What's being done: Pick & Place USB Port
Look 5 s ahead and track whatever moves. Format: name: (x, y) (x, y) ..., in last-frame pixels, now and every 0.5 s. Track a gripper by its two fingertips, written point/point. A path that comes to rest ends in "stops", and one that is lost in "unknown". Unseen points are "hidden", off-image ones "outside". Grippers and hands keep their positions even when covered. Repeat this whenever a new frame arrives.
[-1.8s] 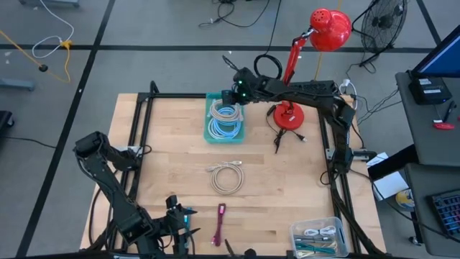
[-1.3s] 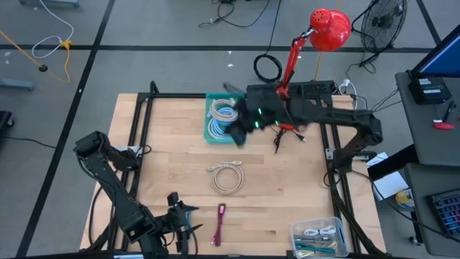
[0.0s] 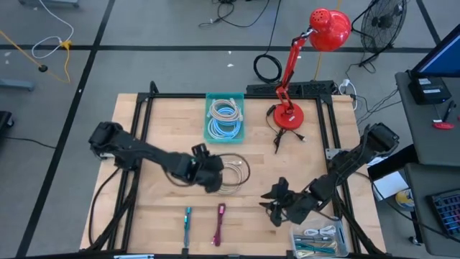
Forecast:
beige coiled cable: (226, 178) (226, 178) (217, 178) (199, 173) (206, 174) (214, 183) (216, 183) stops
robot's left gripper: (215, 157)/(219, 169) (219, 167)/(227, 175) (213, 191)/(219, 199) (197, 186)/(197, 188) (194, 185)/(193, 187) (203, 192)/(203, 193) (198, 187)/(197, 188) (209, 177)/(206, 179) (207, 178)/(205, 181) (206, 181)/(203, 184) (207, 176)/(204, 184)

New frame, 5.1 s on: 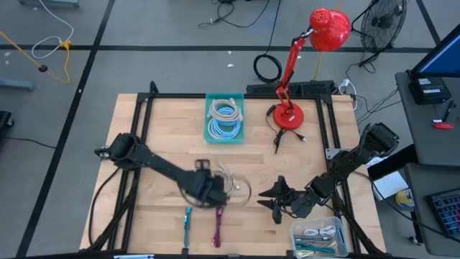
beige coiled cable: (218, 181) (218, 182) (218, 182) (218, 182) (218, 182) (218, 184) (218, 189) (222, 145) (224, 116) (224, 114) (225, 118)
robot's left gripper: (206, 173)/(206, 182) (209, 183)/(215, 185) (197, 178)/(206, 183) (200, 174)/(211, 180) (199, 172)/(209, 177) (198, 175)/(207, 180) (205, 179)/(206, 180) (210, 139)/(211, 140) (209, 103)/(210, 104) (217, 97)/(218, 99) (219, 106)/(220, 107)

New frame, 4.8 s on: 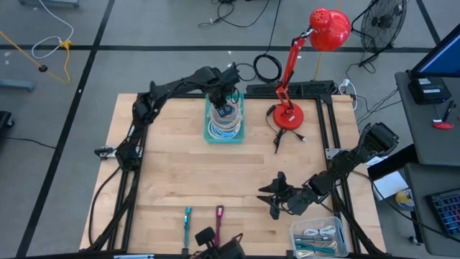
robot's left gripper: (219, 103)/(219, 104) (221, 109)/(221, 110) (219, 110)/(220, 111) (218, 110)/(220, 113) (217, 108)/(218, 111) (215, 105)/(218, 111) (214, 101)/(218, 110) (216, 93)/(221, 103) (223, 103)/(226, 110) (226, 114)/(226, 114) (230, 124)/(230, 124)

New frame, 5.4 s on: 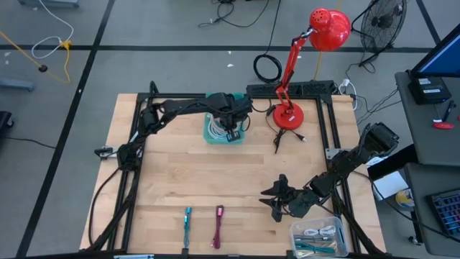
robot's left gripper: (229, 127)/(229, 127) (230, 131)/(230, 131) (235, 129)/(235, 129) (230, 118)/(230, 118) (226, 111)/(226, 111) (224, 106)/(224, 106) (229, 126)/(229, 126) (226, 115)/(226, 115) (226, 116)/(226, 116) (226, 121)/(226, 121) (226, 121)/(226, 121)

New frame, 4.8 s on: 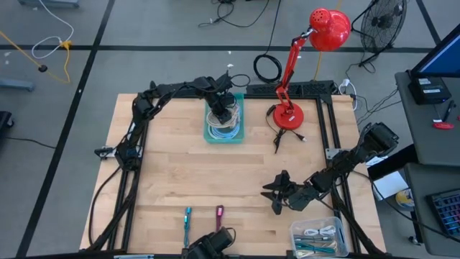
robot's left gripper: (226, 121)/(226, 121) (224, 119)/(224, 119) (224, 120)/(224, 120) (223, 127)/(223, 127) (214, 188)/(214, 188) (193, 237)/(193, 237) (195, 236)/(197, 239) (176, 221)/(183, 226) (177, 228)/(184, 234) (184, 232)/(191, 238) (187, 234)/(187, 235)

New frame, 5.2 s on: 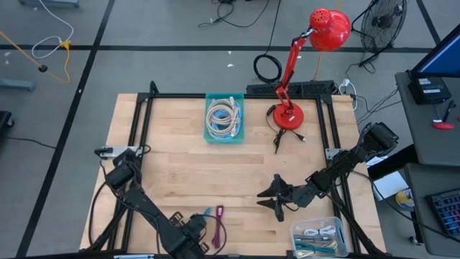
teal USB cable: (198, 224) (238, 239) (266, 226) (250, 222) (251, 221) (253, 220) (257, 218) (259, 219) (263, 221) (284, 231) (303, 242)
robot's left gripper: (192, 230)/(192, 231) (236, 243)/(236, 244) (264, 230)/(264, 231) (250, 221)/(250, 222) (251, 221)/(251, 222) (250, 222)/(250, 223) (257, 217)/(257, 218) (258, 219)/(258, 220) (257, 223)/(257, 227) (231, 223)/(231, 231) (230, 218)/(231, 225)
robot's right gripper: (257, 202)/(257, 196) (258, 208)/(257, 202) (258, 208)/(258, 202) (264, 212)/(262, 204) (262, 228)/(259, 220) (261, 227)/(257, 218) (258, 224)/(255, 216) (258, 225)/(255, 216) (256, 221)/(256, 220) (273, 227)/(273, 226) (308, 251)/(308, 251)

